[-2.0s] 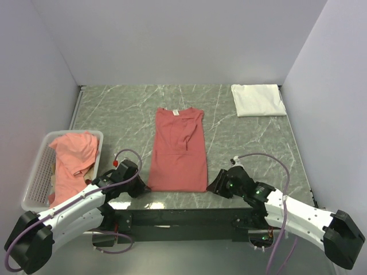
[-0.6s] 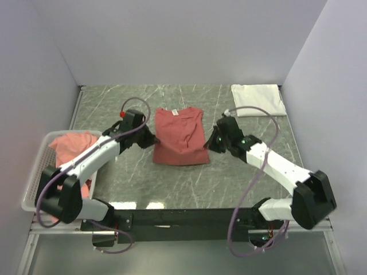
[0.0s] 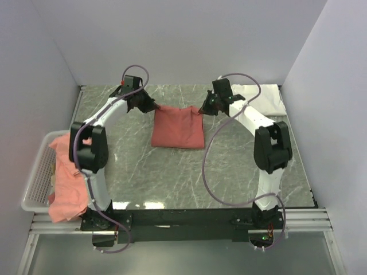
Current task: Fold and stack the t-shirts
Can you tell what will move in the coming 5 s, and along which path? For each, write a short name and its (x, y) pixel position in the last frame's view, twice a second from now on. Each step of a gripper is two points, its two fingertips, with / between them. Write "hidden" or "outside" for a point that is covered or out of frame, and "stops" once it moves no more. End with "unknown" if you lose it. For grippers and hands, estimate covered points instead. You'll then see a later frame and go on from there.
red t-shirt: (178, 127) (179, 126) (179, 126) (180, 126) (180, 133) (178, 148) stops
robot's left gripper: (158, 107)/(158, 107) (151, 106)/(156, 99) (173, 114)/(173, 114) (173, 137)/(173, 137) (172, 144)/(172, 144) (169, 165)/(169, 165) (162, 143)/(162, 143) (156, 137)/(156, 137) (155, 135)/(155, 135) (156, 132)/(156, 131) (157, 132)/(158, 131)
robot's right gripper: (200, 112)/(200, 112) (200, 101)/(208, 106) (185, 112)/(187, 112) (182, 133)/(184, 134) (185, 140)/(188, 141) (192, 161)/(195, 161) (180, 132)/(183, 133) (187, 130)/(189, 131) (194, 126)/(197, 128) (201, 132)/(212, 137) (193, 140)/(204, 142)

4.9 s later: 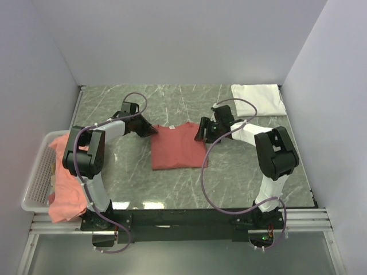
red t-shirt: (178, 147) (177, 146) (189, 138) (208, 119) (231, 97) (237, 95) (244, 92) (250, 91) (255, 90) (257, 94) (260, 98)
robot's left gripper: (157, 132)/(158, 131) (158, 130)/(158, 130) (156, 129)/(157, 129) (150, 135)/(151, 135) (151, 139)/(152, 139) (153, 141)/(153, 141) (153, 143)/(154, 142) stops
robot's right gripper: (195, 139)/(206, 142) (193, 141)/(194, 141) (202, 134)/(203, 134) (227, 100)/(227, 100) (243, 79)/(243, 79) (250, 79)/(250, 79) (255, 72)/(255, 72) (257, 73)/(257, 73) (269, 73)/(269, 73) (263, 84)/(278, 82) (244, 86)/(261, 88)

